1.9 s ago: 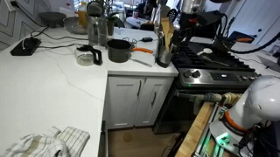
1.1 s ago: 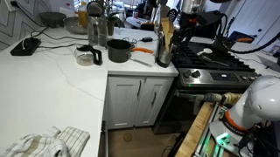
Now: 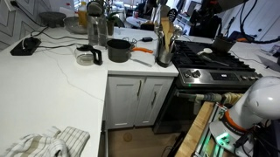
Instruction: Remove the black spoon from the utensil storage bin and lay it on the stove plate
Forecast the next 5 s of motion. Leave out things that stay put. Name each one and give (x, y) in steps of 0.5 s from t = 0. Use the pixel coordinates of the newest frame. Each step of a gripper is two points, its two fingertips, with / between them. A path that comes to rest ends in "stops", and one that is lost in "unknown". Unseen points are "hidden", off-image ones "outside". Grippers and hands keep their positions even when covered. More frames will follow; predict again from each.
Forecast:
black slotted spoon: (168, 31) (168, 31) (168, 31) (168, 31) (168, 31) (168, 31) (168, 31) (169, 29) (170, 25) (171, 21) (175, 18)
gripper: (206, 22)/(193, 28) (209, 7)/(197, 12) (202, 1)/(192, 6) (201, 0)/(191, 4) (192, 3)/(185, 5) (183, 6)/(177, 9) (176, 11)/(172, 13) (172, 16)/(170, 17) (171, 14)/(170, 15) (177, 5)/(176, 5) outside

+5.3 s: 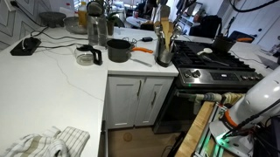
black slotted spoon: (178, 17) (183, 10) (191, 13) (200, 15) (209, 17) (205, 26) (203, 40) (196, 48) (194, 51) (193, 52) (192, 53)
gripper: outside outside (208, 7)/(208, 6) (212, 12)/(212, 10) (215, 9)/(215, 8) (212, 18)/(212, 17) (209, 36)/(208, 34) (205, 46)/(205, 45) (203, 48)/(202, 45) (209, 46)/(205, 40) (221, 37)/(214, 32)

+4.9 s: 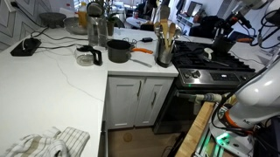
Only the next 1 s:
gripper: (220, 38)/(213, 33) (216, 26)/(208, 26) (196, 19)/(187, 22)

